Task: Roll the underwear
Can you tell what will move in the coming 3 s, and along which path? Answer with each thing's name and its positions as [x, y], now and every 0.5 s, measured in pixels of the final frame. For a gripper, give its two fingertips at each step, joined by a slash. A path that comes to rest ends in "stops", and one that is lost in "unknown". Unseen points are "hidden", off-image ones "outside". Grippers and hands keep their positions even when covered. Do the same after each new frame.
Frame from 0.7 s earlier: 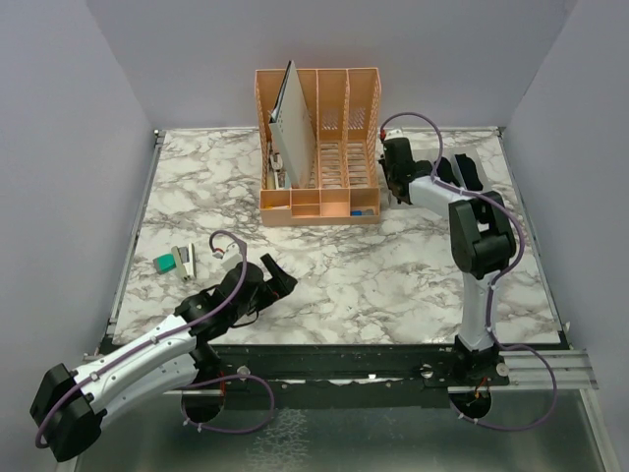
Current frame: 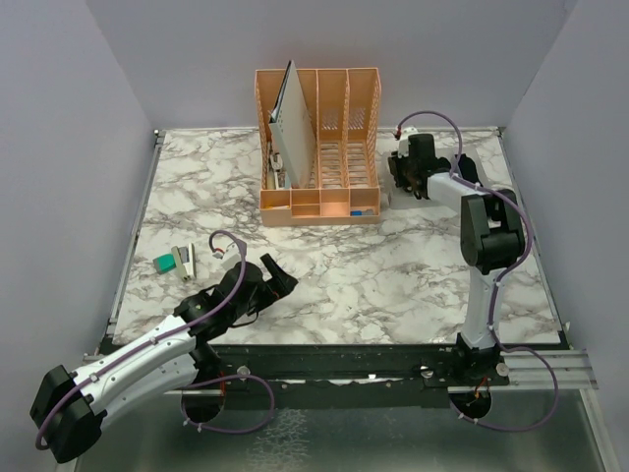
robot's left gripper: [269, 294]/[295, 280] [270, 295]/[296, 280] [272, 295]/[297, 280] [272, 294]/[297, 279] [268, 284]/[296, 272] [231, 230]/[264, 219] [189, 223]/[223, 208]
robot's right gripper: [397, 178]/[403, 176] [390, 180]/[403, 177] [389, 173]/[403, 169] [391, 170]/[397, 169] [389, 170]/[401, 168] [405, 167]/[436, 164] [409, 209]/[440, 210]

